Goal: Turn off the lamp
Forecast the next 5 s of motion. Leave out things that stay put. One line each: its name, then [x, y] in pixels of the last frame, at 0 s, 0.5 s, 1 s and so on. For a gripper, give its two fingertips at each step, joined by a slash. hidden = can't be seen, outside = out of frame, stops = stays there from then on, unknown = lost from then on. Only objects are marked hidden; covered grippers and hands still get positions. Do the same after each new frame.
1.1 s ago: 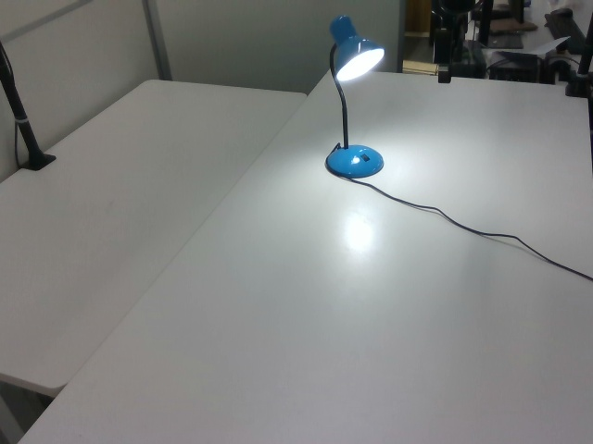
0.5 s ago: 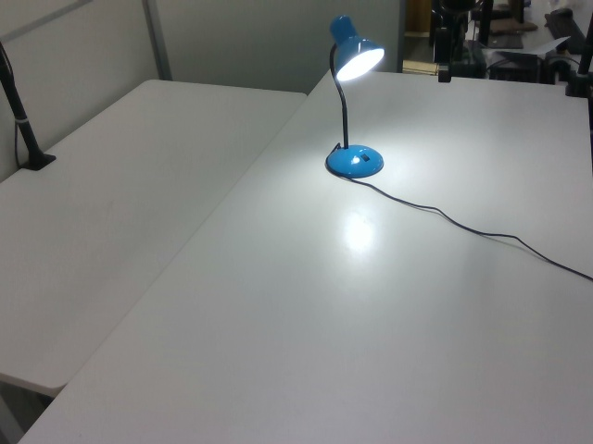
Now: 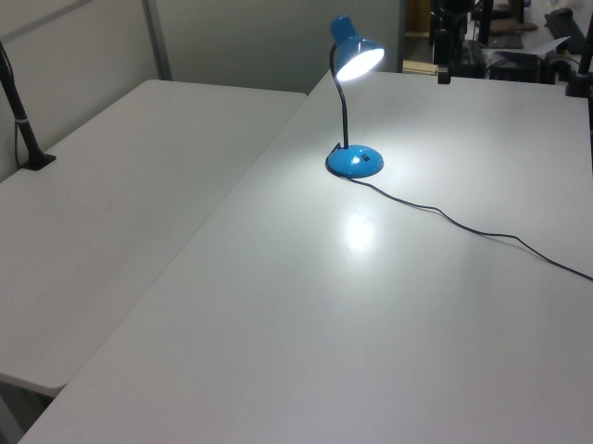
gripper: [456, 62]/[445, 82] [455, 65]/[444, 85] [451, 78]/[448, 84] [448, 81]/[448, 81] [439, 110]/[439, 110] [409, 129]/[409, 129] [379, 144]/[379, 144] [371, 161]/[370, 161] [370, 151]/[370, 152] [368, 153]/[368, 153] [366, 155]/[366, 156]

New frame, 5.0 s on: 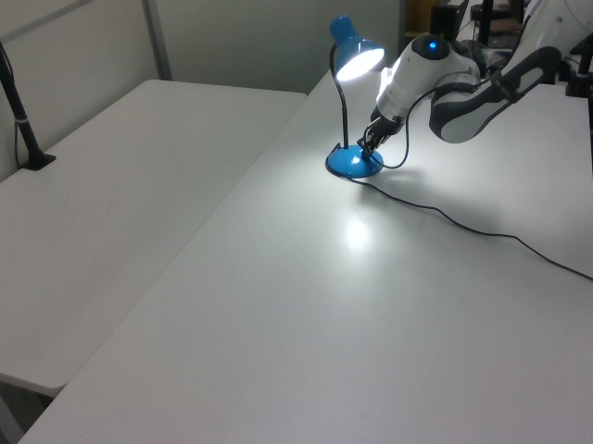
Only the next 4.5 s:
gripper: [366, 155]/[366, 155] [366, 156]/[366, 156] [368, 159]/[367, 159] [360, 156]/[360, 156] [364, 157]/[364, 157] [402, 125]/[402, 125] [428, 98]/[428, 98] [435, 84]/[435, 84] [436, 81]/[435, 86] [440, 67]/[432, 87]

